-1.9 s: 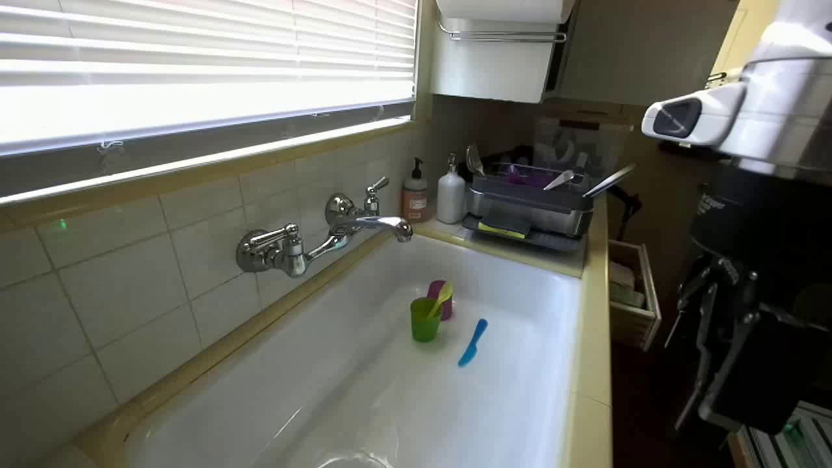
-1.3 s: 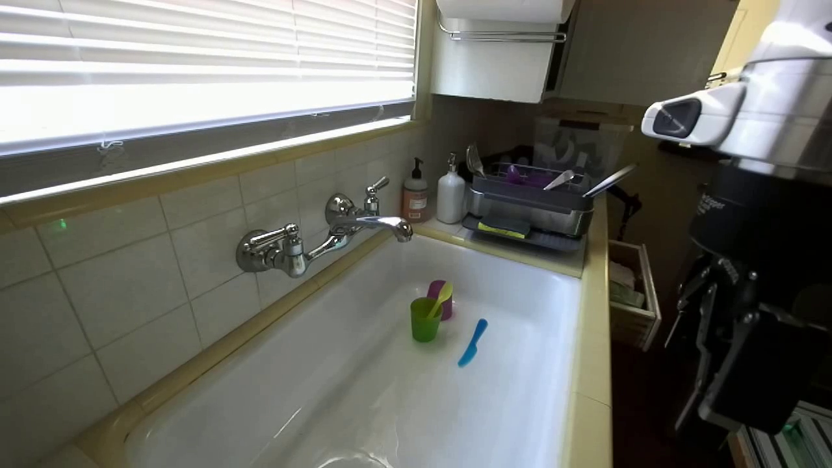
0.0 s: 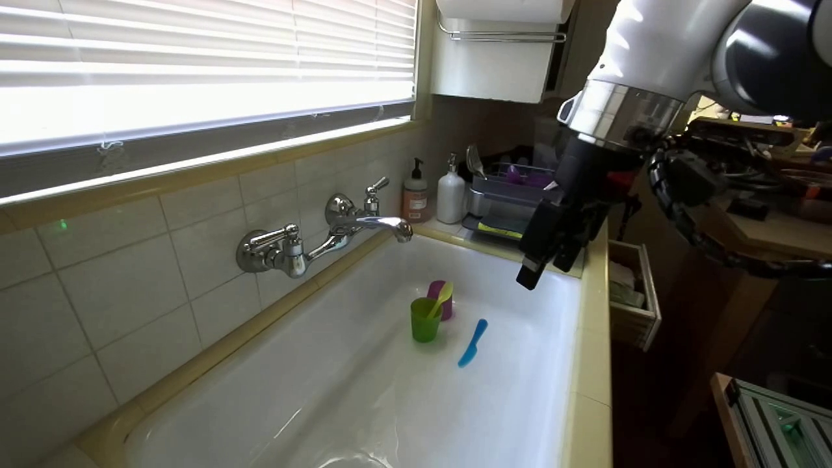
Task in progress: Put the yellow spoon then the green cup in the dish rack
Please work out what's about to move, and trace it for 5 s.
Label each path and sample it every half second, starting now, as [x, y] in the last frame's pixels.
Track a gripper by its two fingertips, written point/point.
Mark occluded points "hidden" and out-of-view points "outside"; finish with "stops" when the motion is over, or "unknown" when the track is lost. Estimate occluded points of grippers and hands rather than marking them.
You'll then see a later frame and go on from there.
gripper: [560, 269]/[527, 285] [556, 267]/[520, 281] [533, 267]/[492, 277] [513, 264]/[476, 277] [501, 268]/[465, 280] [503, 265]/[466, 276] [496, 263]/[460, 271] [474, 273]/[440, 281] [463, 279]/[430, 288] [455, 284]/[431, 291] [445, 289]/[436, 292]

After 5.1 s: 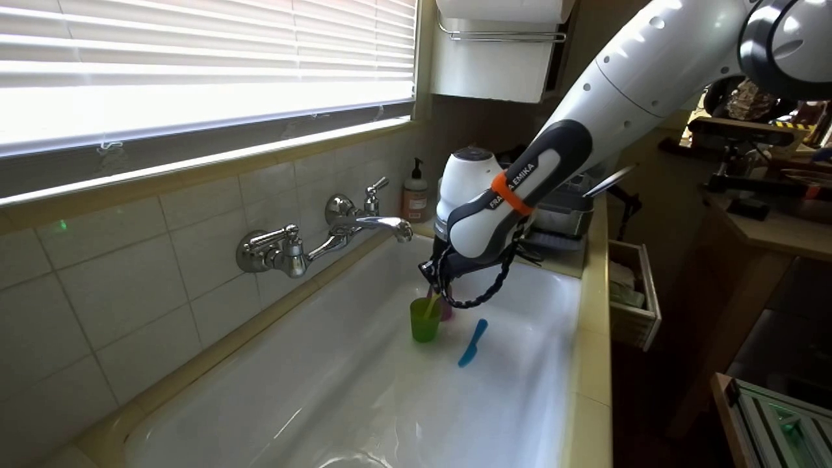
yellow spoon: [432, 307] [431, 302] [429, 289] [447, 256] [469, 225] [493, 195] [517, 165] [530, 156] [536, 156] [542, 156] [543, 166]
gripper: [444, 289]/[437, 291] [437, 285]/[434, 286] [435, 270]/[432, 271] [451, 235]/[448, 236] [479, 203]/[476, 203] [504, 167]/[501, 168] [534, 139]/[530, 139] [550, 138]/[547, 138] [561, 131]/[558, 130] [559, 138]/[556, 137] [556, 136]/[553, 135]

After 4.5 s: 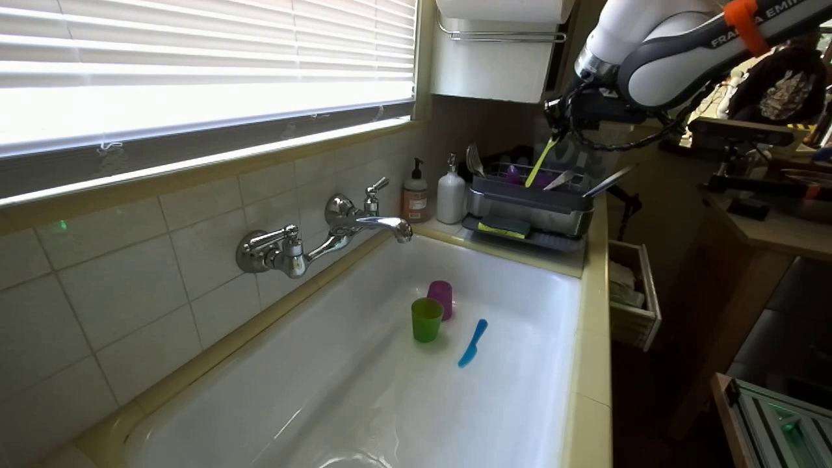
yellow spoon: [542, 156] [543, 167] [543, 178] [545, 187] stops
gripper: [558, 138]/[555, 138] [556, 136]/[553, 135] [552, 152]/[548, 152] [555, 156]/[530, 155] [542, 159]/[505, 159] [522, 192]/[485, 193] [503, 230]/[468, 232] [483, 265]/[449, 267] [475, 282]/[441, 284] [474, 282]/[440, 285] [472, 292]/[439, 296]

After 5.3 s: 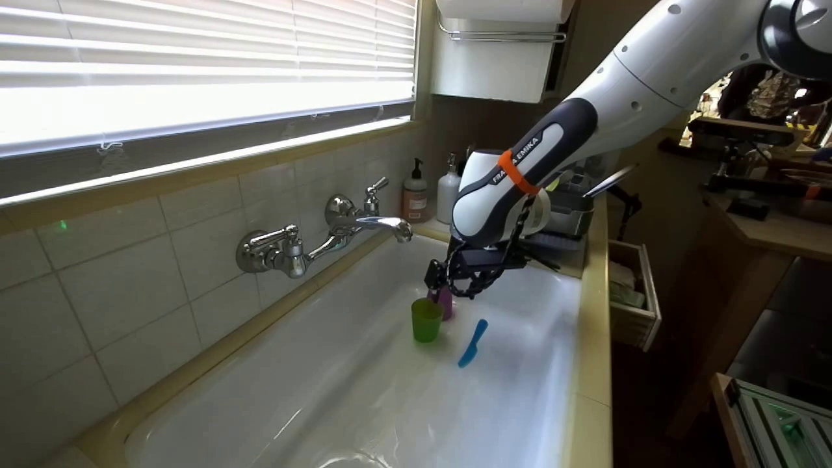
green cup: [426, 320] [426, 320] [426, 320] [425, 318] [421, 306] [425, 282] [451, 263] [482, 239] [512, 216] [532, 187] [549, 163]
gripper: [469, 297]/[436, 301] [459, 305]/[430, 310] [446, 311]/[436, 313] [441, 312]/[440, 312] [436, 301]/[435, 301] [440, 275]/[438, 275] [465, 256]/[463, 256] [505, 236]/[503, 236] [530, 211]/[528, 210] [554, 179]/[553, 178] [569, 161]/[567, 161]

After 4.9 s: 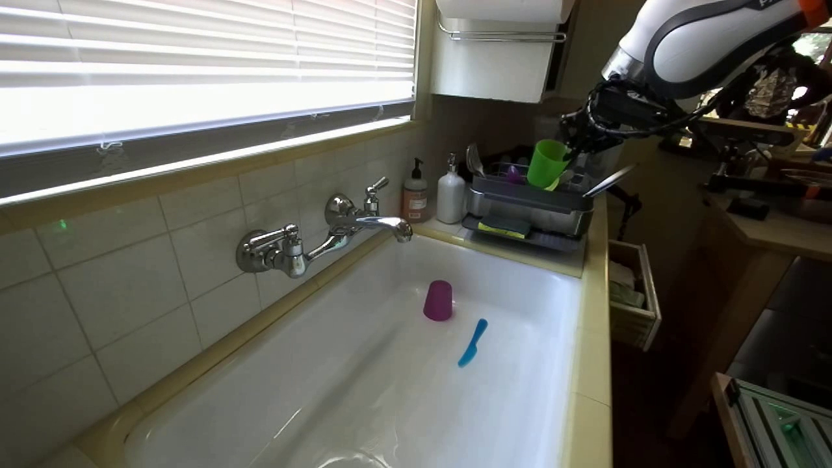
green cup: [547, 164] [556, 156] [564, 149] [566, 148] [570, 143] [574, 145] [571, 148] [567, 155] [566, 166] [564, 175] [562, 181]
gripper: [568, 163]/[566, 162] [579, 153]/[578, 153] [584, 151]/[582, 150] [584, 150]/[582, 149] [591, 142]/[590, 141] [594, 144]/[593, 143] [590, 147]/[588, 146] [584, 154]/[582, 153] [583, 163]/[582, 162] [581, 173]/[579, 173] [580, 179]/[578, 179]

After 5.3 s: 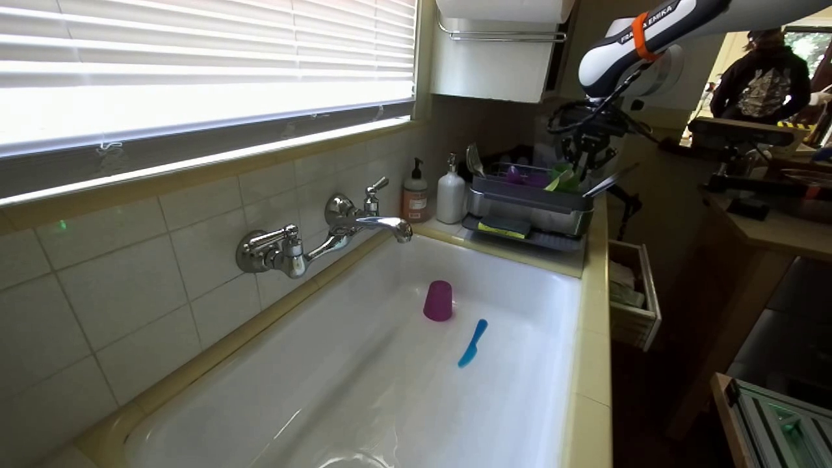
gripper: [583, 180]/[575, 177] [594, 179]/[567, 170] [598, 175]/[565, 165] [600, 170]/[566, 159] [600, 160]/[567, 149] [603, 151]/[568, 140] [603, 147]/[566, 138] [604, 149]/[566, 142] [603, 159]/[566, 156] [600, 172]/[567, 173] [598, 179]/[569, 184]

